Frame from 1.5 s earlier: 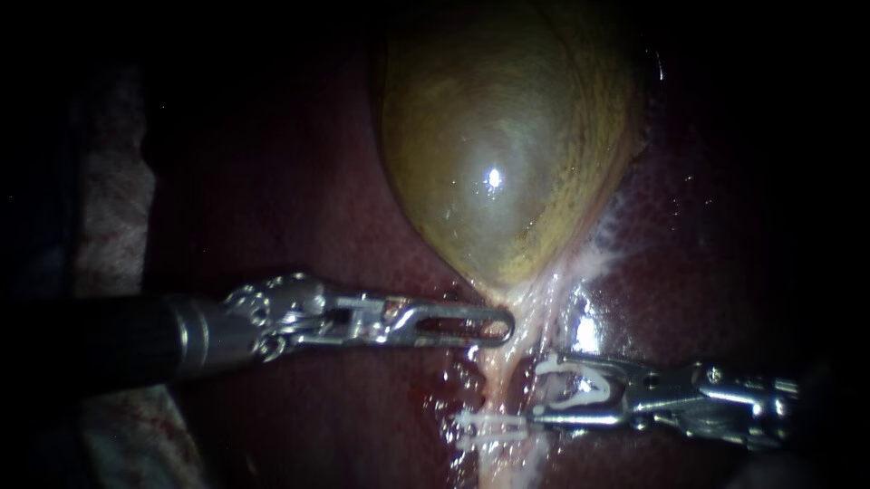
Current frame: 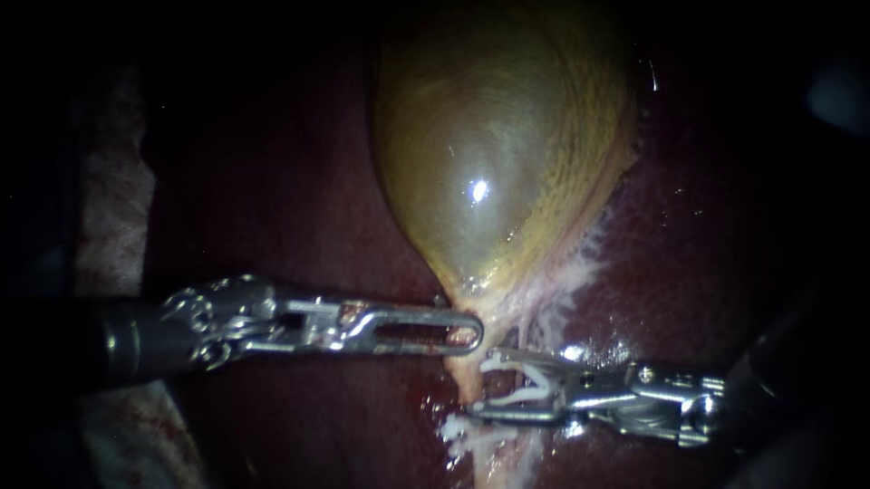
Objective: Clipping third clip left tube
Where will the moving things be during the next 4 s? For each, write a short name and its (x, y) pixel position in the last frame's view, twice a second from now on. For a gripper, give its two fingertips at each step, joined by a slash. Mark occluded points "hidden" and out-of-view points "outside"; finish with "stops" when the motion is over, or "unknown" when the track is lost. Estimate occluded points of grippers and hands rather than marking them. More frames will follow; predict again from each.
white surgical clip: (517, 383) (508, 385) (493, 390) (480, 392) (472, 391) (464, 390) (457, 391) stops
right gripper: (487, 353)/(470, 412) (484, 358)/(462, 413) (472, 366)/(447, 418) (459, 370)/(434, 420) (450, 371)/(427, 419) (441, 372)/(419, 418) (430, 376)/(413, 412) (415, 387)/(413, 402) (415, 387)/(412, 402)

